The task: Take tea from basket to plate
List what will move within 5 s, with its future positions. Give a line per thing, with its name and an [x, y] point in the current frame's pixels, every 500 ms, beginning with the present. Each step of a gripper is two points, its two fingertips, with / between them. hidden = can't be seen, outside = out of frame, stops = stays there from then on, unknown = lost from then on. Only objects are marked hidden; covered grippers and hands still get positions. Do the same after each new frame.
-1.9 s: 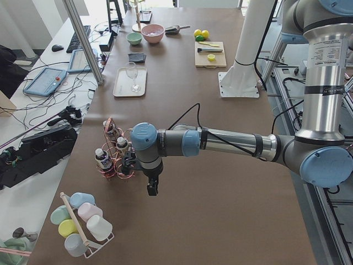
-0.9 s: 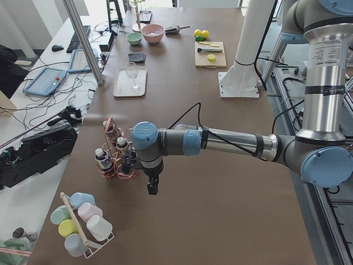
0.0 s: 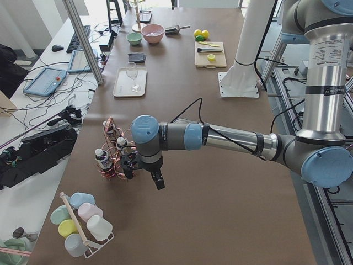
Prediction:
copper wire basket: [119, 151] [119, 151] [119, 151] [119, 151] [119, 151] [119, 151] [119, 151] [119, 151] [120, 151] [123, 149] [135, 136]
tea bottle with white cap: [113, 134] [113, 134] hidden hidden [113, 134] [113, 134] [113, 134] [113, 134] [114, 134] [118, 132] [128, 119]
tea bottle with white cap: [105, 162] [105, 162] [105, 162] [105, 162] [105, 162] [105, 162] [105, 162] [105, 162] [106, 162] [109, 160] [120, 146]
tea bottle with white cap: [126, 150] [126, 150] [126, 150] [126, 150] [126, 150] [126, 150] [126, 150] [126, 150] [127, 150] [130, 147] [141, 133]
robot's left gripper: [159, 187]/[153, 168] [159, 170]/[142, 161] [146, 157]/[125, 154] [134, 146]/[113, 146] [123, 139]/[101, 140] [122, 135]/[101, 134] [124, 133]/[104, 131] [126, 130]/[107, 127] [125, 131]/[110, 129] [118, 131]/[113, 130] [123, 113]/[119, 112]
robot's right gripper: [173, 9]/[173, 4] [169, 8]/[168, 3] [168, 10]/[166, 6] [166, 20]/[162, 17] [164, 31]/[159, 28] [165, 38]/[160, 35] [165, 39]/[159, 35] stops

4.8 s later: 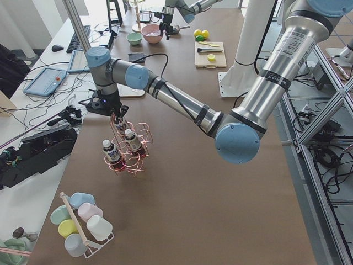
copper wire basket: [129, 146] [149, 115] [165, 90] [177, 74] [183, 69] [187, 68] [187, 69] [186, 71] stops
tea bottle with white cap: [122, 128] [139, 101] [154, 79] [167, 64] [174, 59] [179, 58] [180, 59] [179, 62] stops
tea bottle with white cap: [113, 155] [137, 126] [157, 102] [171, 84] [177, 78] [180, 75] [179, 77] [178, 80] stops
tea bottle with white cap: [135, 142] [155, 113] [172, 89] [184, 72] [189, 67] [193, 66] [192, 68] [192, 71] stops
robot's left gripper: [118, 122]/[114, 121] [140, 91]/[136, 90] [162, 65]/[158, 65] [178, 50]/[174, 51] [186, 48]/[183, 48] [188, 46]/[185, 47] [186, 49]/[183, 49] [185, 52]/[182, 52] stops
robot's right gripper: [167, 40]/[161, 37] [167, 40]/[161, 37] [168, 39]/[162, 36] [169, 39]/[163, 36] [168, 37]/[161, 34] [165, 35]/[159, 32] [162, 34]/[156, 31] [162, 36]/[154, 33] [169, 41]/[161, 39] [173, 40]/[163, 38] [177, 43]/[167, 42]

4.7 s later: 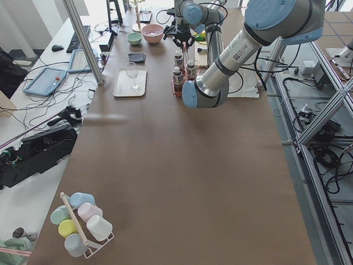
robot's right gripper: [174, 42]/[164, 40] [179, 44]/[169, 43] [183, 48]/[173, 47] [184, 51]/[173, 50] [184, 53]/[174, 52] [183, 54]/[173, 53] [183, 55]/[174, 53] [182, 55]/[174, 53] [180, 55]/[175, 54] [179, 55]/[175, 54] [177, 52]/[172, 51]

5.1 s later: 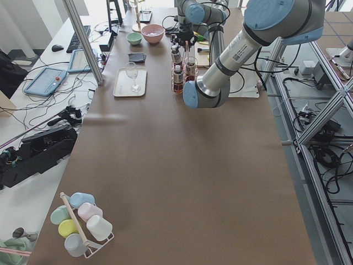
copper wire basket: [185, 71] [184, 70] [183, 69] [183, 69] [184, 70] [178, 82] [170, 99] [152, 127] [132, 157] [123, 175] [124, 171]
tea bottle with white cap: [176, 59] [172, 50] [168, 41] [164, 35] [160, 32] [153, 33] [144, 36] [138, 43] [132, 49] [129, 55] [131, 59]
tea bottle with white cap: [178, 79] [177, 79] [176, 78] [177, 79] [179, 79] [173, 92] [163, 109] [142, 137] [118, 169] [107, 187] [109, 184]
tea bottle with white cap: [190, 70] [190, 70] [190, 69] [191, 69] [193, 69] [188, 80] [180, 97] [162, 124] [143, 154] [133, 171] [134, 168]
robot's left gripper: [189, 52]/[185, 52] [189, 52]/[185, 52] [189, 52]/[185, 52] [188, 52]/[185, 52] [187, 52]/[184, 52] [182, 55]/[179, 56] [171, 77]/[167, 77] [151, 108]/[147, 108] [122, 147]/[117, 146] [116, 157]/[111, 156] [113, 152]/[108, 151]
robot's right gripper: [176, 50]/[172, 49] [174, 42]/[169, 41] [168, 29]/[164, 28] [164, 19]/[160, 18] [160, 18]/[156, 16] [151, 20]/[148, 19] [142, 25]/[139, 23] [131, 30]/[128, 27] [127, 38]/[125, 36] [128, 45]/[126, 43] [131, 51]/[129, 48]

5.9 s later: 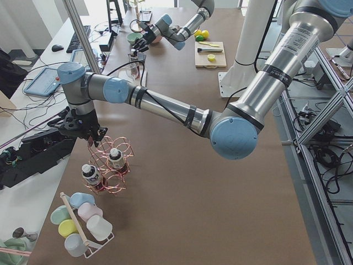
robot's left gripper: [97, 146]/[92, 146] [96, 148]/[91, 147] [102, 147]/[87, 145] [103, 138]/[82, 135] [126, 114]/[105, 113] [159, 107]/[143, 105] [168, 104]/[153, 102] [172, 106]/[158, 103] [174, 108]/[160, 107] stops
robot's right gripper: [134, 54]/[132, 52] [134, 55]/[132, 52] [135, 55]/[133, 52] [135, 54]/[133, 52] [138, 55]/[132, 49] [137, 48]/[131, 42] [145, 42]/[138, 37] [154, 40]/[149, 36] [158, 33]/[155, 28] [159, 24]/[158, 19] [167, 17]/[167, 12]

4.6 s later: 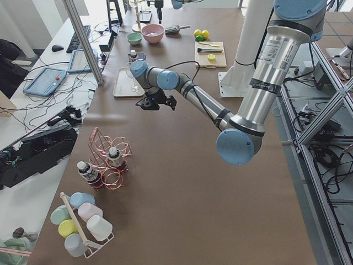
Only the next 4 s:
robot's left gripper: [173, 110]/[159, 109] [172, 108]/[157, 107] [171, 110]/[156, 109] [170, 113]/[155, 112] [167, 115]/[153, 111] [171, 133]/[162, 123] [171, 166]/[167, 151] [169, 199]/[169, 180] [168, 202]/[169, 182]
robot's right gripper: [160, 23]/[159, 18] [168, 16]/[169, 11] [170, 9]/[173, 4] stops

